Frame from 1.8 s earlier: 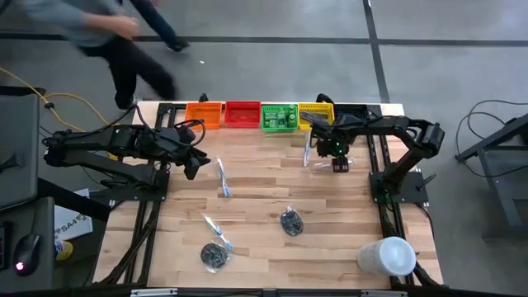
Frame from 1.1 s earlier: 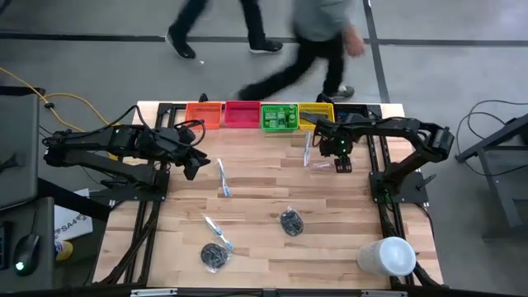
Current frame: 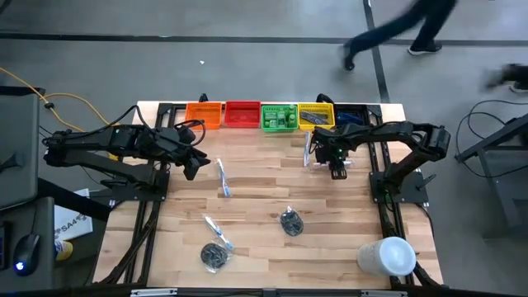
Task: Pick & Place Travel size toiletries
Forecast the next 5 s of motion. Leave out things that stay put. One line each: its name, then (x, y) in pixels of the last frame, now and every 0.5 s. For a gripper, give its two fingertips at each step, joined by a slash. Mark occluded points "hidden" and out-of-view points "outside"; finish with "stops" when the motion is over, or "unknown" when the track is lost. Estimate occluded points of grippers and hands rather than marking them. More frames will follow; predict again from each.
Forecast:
pink toothbrush in clear wrapper: (332, 165) (332, 166) (325, 153) (292, 143) (265, 146) (253, 153) (252, 152) (246, 146) hidden hidden (204, 112)
robot's left gripper: (207, 155)/(210, 160) (207, 156)/(210, 162) (206, 153)/(210, 159) (222, 146)/(226, 154) (248, 134)/(253, 149) (257, 141)/(261, 156) (259, 152)/(260, 153) (258, 150)/(258, 151) (233, 118)/(234, 119) (214, 103)/(215, 104) (209, 101)/(209, 102)
robot's right gripper: (332, 169)/(332, 163) (333, 169)/(333, 167) (324, 157)/(324, 155) (286, 146)/(287, 144) (262, 148)/(262, 146) (253, 162)/(253, 160) (253, 161)/(253, 159) (258, 160)/(257, 146) (288, 122)/(297, 104) (299, 116)/(310, 101) (299, 116)/(309, 103)

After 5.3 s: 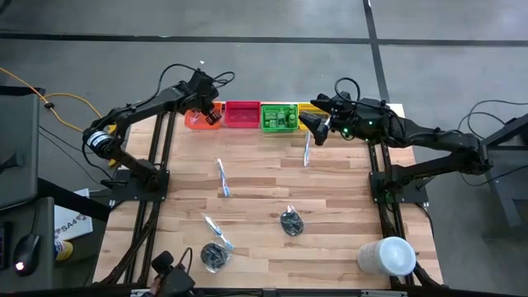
blue toothbrush in clear wrapper: (224, 177) (224, 177) (224, 177) (224, 177) (224, 177) (224, 177) (223, 177) (223, 177) (218, 177) (211, 125) (211, 119)
robot's left gripper: (210, 103)/(211, 104) (204, 105)/(207, 109) (204, 128)/(208, 130) (210, 151)/(215, 153) (218, 168)/(224, 169) (220, 177)/(226, 178) (222, 178)/(228, 178) (219, 183)/(224, 183) (217, 181)/(218, 181) (214, 133)/(215, 134) (208, 106)/(209, 107)
robot's right gripper: (299, 116)/(310, 102) (299, 116)/(309, 102) (300, 123)/(312, 111) (301, 124)/(312, 111) (299, 132)/(308, 116) (299, 137)/(305, 120) (299, 138)/(305, 121) (299, 139)/(305, 122) (299, 139)/(305, 121) (299, 136)/(306, 119) (299, 128)/(309, 113)

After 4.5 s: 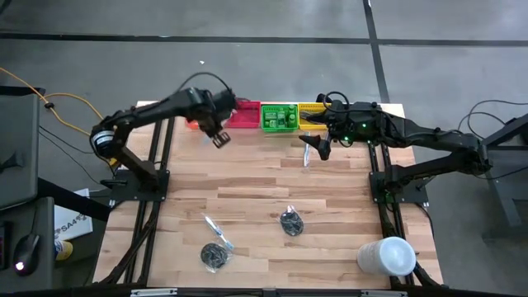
blue toothbrush in clear wrapper: (211, 125) (211, 119) (210, 113) stops
robot's left gripper: (214, 133)/(215, 134) (208, 106)/(209, 107) (207, 107)/(207, 107) (205, 110)/(205, 111) (201, 108)/(204, 113) (201, 113)/(205, 117) (203, 136)/(209, 139) (205, 179)/(211, 182) (205, 220)/(210, 226) (203, 239)/(211, 249) (202, 242)/(211, 253)
robot's right gripper: (299, 136)/(306, 119) (299, 128)/(309, 113) (300, 126)/(310, 111) (301, 124)/(312, 109) (301, 124)/(312, 109) (301, 124)/(312, 109) (303, 128)/(314, 114) stops

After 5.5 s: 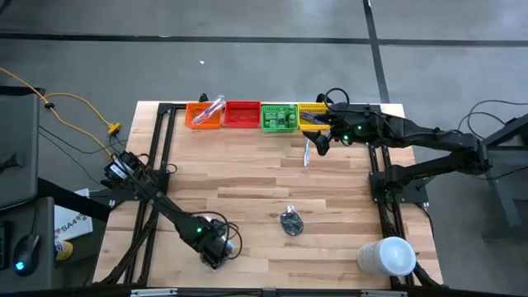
round black item in clear wrapper: (214, 255) (213, 253) (210, 251) (208, 249) hidden hidden hidden (240, 108) (241, 110) (242, 112) (243, 114)
robot's left gripper: (204, 247)/(210, 254) (204, 245)/(206, 248) (203, 245)/(203, 245) (198, 236)/(198, 236) (211, 203)/(211, 203) (234, 158)/(234, 158) (237, 113)/(237, 113) (242, 103)/(242, 103) (242, 103)/(242, 103) (238, 105)/(238, 105) (236, 104)/(239, 105)

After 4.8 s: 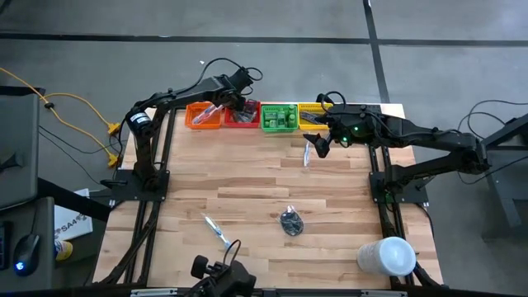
round black item in clear wrapper: (291, 222) (291, 222) (291, 222) (291, 222) (291, 222) (291, 223) (290, 226) (285, 232) (275, 211) (261, 166) (247, 117)
robot's left gripper: (237, 104)/(239, 105) (238, 106)/(242, 108) (230, 118)/(234, 120) (209, 136)/(212, 139) (204, 149)/(207, 152) stops
robot's right gripper: (303, 135)/(314, 120) (304, 137)/(315, 123) (300, 161)/(306, 145) (289, 207)/(290, 188) (284, 226)/(290, 210) (290, 224)/(297, 209) (292, 222)/(294, 216) (287, 222)/(288, 222) (280, 206)/(280, 206) (265, 162)/(265, 162) (257, 101)/(257, 101)

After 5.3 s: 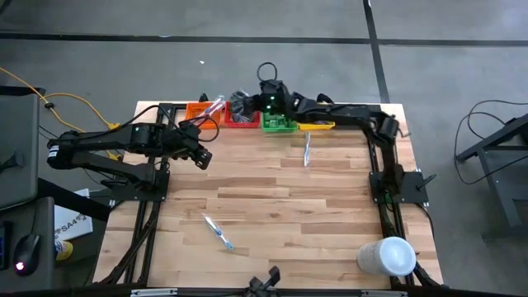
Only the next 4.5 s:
round black item in clear wrapper: (239, 104) (239, 105) (241, 107) (243, 110) (244, 114) stops
robot's right gripper: (247, 98)/(247, 98) (248, 98)/(248, 98) (249, 101)/(250, 101) (249, 101)/(253, 102) (244, 99)/(251, 101) (251, 108)/(258, 107) (277, 132)/(286, 129) (293, 143)/(301, 142) (303, 141)/(312, 140) (306, 143)/(314, 143)

